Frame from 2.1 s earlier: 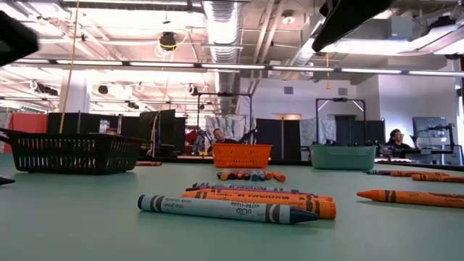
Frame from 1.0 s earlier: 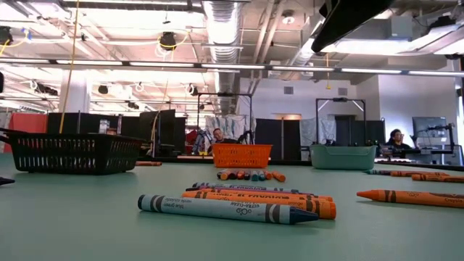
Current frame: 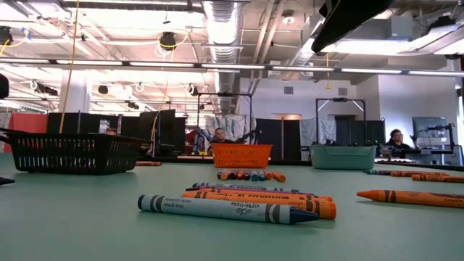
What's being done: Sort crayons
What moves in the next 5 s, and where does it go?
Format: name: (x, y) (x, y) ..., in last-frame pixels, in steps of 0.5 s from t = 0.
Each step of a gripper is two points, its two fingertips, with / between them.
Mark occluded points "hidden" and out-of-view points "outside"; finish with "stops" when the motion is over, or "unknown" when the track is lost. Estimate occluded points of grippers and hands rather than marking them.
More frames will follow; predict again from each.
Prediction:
blue-green crayon: hidden hidden hidden hidden hidden hidden hidden hidden hidden (19, 159) (14, 115)

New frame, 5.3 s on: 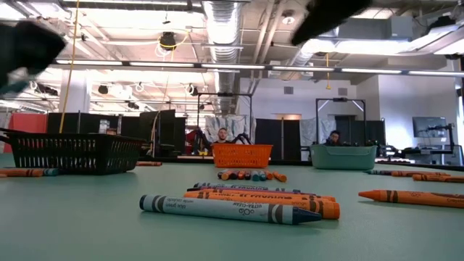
blue-green crayon: (12, 88) (103, 10) (119, 4) (150, 9) (162, 13) (165, 15) (217, 41) (302, 120) hidden hidden hidden
robot's left gripper: (18, 83)/(16, 83) outside outside outside outside outside (164, 29)/(163, 26) (148, 87)/(146, 86) (147, 89)/(145, 88) stops
robot's right gripper: (293, 41)/(290, 44) (169, 28)/(169, 31) outside outside/(163, 6) outside/(165, 7) (164, 7)/(165, 9) (221, 58)/(221, 58) (305, 125)/(305, 124) (334, 140)/(334, 139) (338, 141)/(337, 139) (377, 119)/(375, 117)

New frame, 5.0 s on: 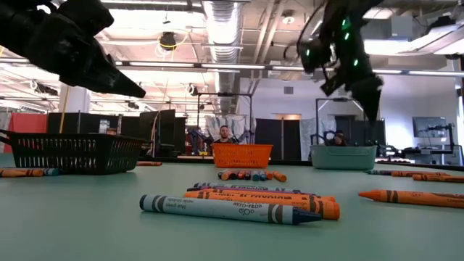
orange crayon: (440, 178) (440, 178) (440, 178) (440, 178) (440, 178) (439, 178) (417, 173) (293, 122) (245, 134) hidden hidden
robot's left gripper: (145, 90)/(143, 89) (116, 34)/(108, 28) (96, 28)/(87, 21) (95, 63)/(86, 57) stops
robot's right gripper: (377, 119)/(375, 117) (371, 86)/(370, 87) (411, 131)/(408, 130) (430, 152)/(427, 152) (456, 174)/(450, 172) (450, 192)/(443, 187) (424, 182)/(424, 181) (278, 114)/(278, 114) (237, 129)/(237, 129) (234, 137)/(234, 135) (240, 125)/(241, 122)

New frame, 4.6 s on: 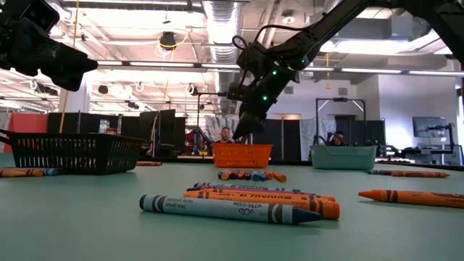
blue crayon: (247, 189) (247, 189) (247, 189) (247, 189) (247, 189) (247, 189) (247, 189) (256, 167) (268, 139) (279, 111) (304, 126)
robot's right gripper: (234, 137)/(235, 134) (241, 112)/(241, 110) (250, 79)/(249, 84) (292, 53)/(285, 64) (225, 98)/(225, 106) (221, 149)/(228, 155) (230, 168)/(236, 168) (238, 195)/(243, 191) (264, 198)/(264, 198) (268, 109)/(268, 109) (311, 111)/(311, 111)

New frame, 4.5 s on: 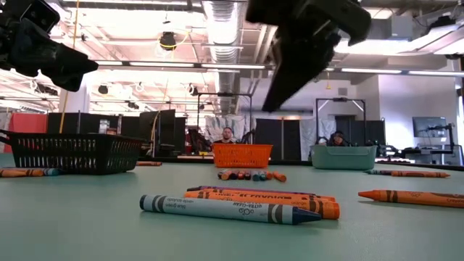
blue crayon: (279, 111) (304, 126) (329, 141) hidden hidden hidden hidden hidden hidden hidden hidden
robot's right gripper: (268, 109)/(268, 109) (311, 111)/(311, 111) (330, 135)/(330, 135) (332, 136)/(331, 132) (321, 119)/(319, 115) (404, 102)/(405, 102) (365, 72)/(359, 81) (239, 111)/(237, 123) (209, 131)/(213, 134) (267, 156)/(271, 156) (255, 152)/(261, 153)

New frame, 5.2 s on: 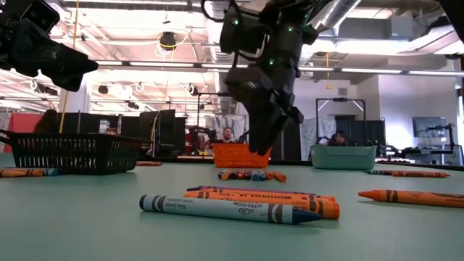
purple crayon: (247, 175) (247, 175) (247, 175) (247, 175) (247, 175) (247, 175) (262, 174) (245, 160) (210, 130) (134, 89) (89, 112)
teal crayon: (254, 176) (254, 176) (254, 176) (254, 176) (254, 176) (254, 176) (323, 175) (354, 175) (379, 175) (392, 175) (390, 175)
teal crayon: (261, 175) (261, 175) (261, 175) (261, 175) (263, 175) (266, 175) (337, 171) (392, 183) hidden hidden hidden
orange crayon: (268, 175) (268, 175) (268, 175) (268, 175) (269, 175) (272, 175) (342, 175) (380, 175) (399, 175) (428, 178) (426, 178)
orange crayon: (278, 176) (278, 176) (278, 176) (278, 176) (280, 176) (282, 176) (389, 179) (450, 179) hidden hidden hidden
gray-blue crayon: (222, 174) (222, 174) (222, 174) (222, 174) (212, 174) (201, 173) (192, 173) stops
orange crayon: (226, 175) (226, 175) (226, 175) (226, 175) (218, 175) (207, 175) (202, 174) stops
dark violet crayon: (233, 175) (233, 175) (233, 175) (233, 175) (227, 175) (220, 174) (221, 174) (218, 174) (212, 174) stops
red-orange crayon: (241, 175) (241, 175) (241, 175) (241, 175) (236, 174) (231, 174) (232, 174) (230, 174) stops
robot's right gripper: (253, 151)/(259, 153) (240, 147)/(248, 150) (246, 154)/(254, 156) (245, 161)/(254, 164) (241, 169)/(249, 171) (245, 174)/(254, 176) (253, 179)/(262, 180) (254, 176)/(255, 176) (197, 120)/(197, 120) (131, 80)/(131, 80) (89, 102)/(92, 104)

